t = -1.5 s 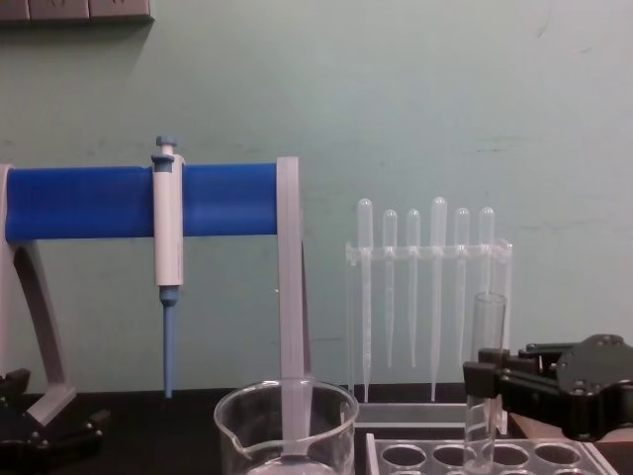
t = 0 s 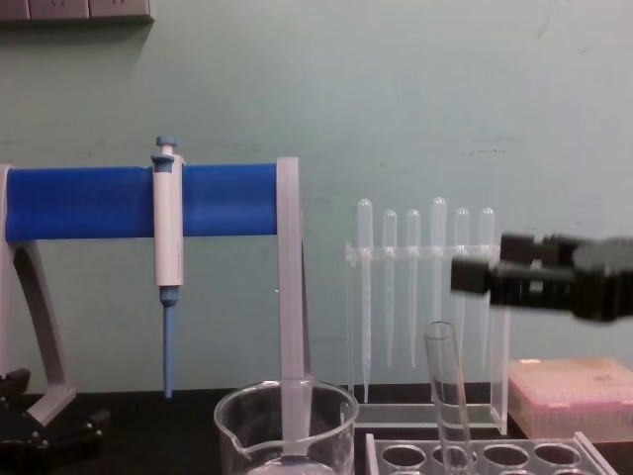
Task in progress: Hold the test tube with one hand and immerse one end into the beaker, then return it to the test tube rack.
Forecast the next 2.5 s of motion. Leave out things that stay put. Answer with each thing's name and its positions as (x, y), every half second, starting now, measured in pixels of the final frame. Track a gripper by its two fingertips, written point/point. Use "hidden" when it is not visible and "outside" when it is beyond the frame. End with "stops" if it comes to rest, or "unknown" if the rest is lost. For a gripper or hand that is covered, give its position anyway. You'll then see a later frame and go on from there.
robot's right gripper: (459, 279)/(506, 248) (517, 242)/(584, 234) (546, 313)/(625, 300) (541, 335)/(620, 320) stops

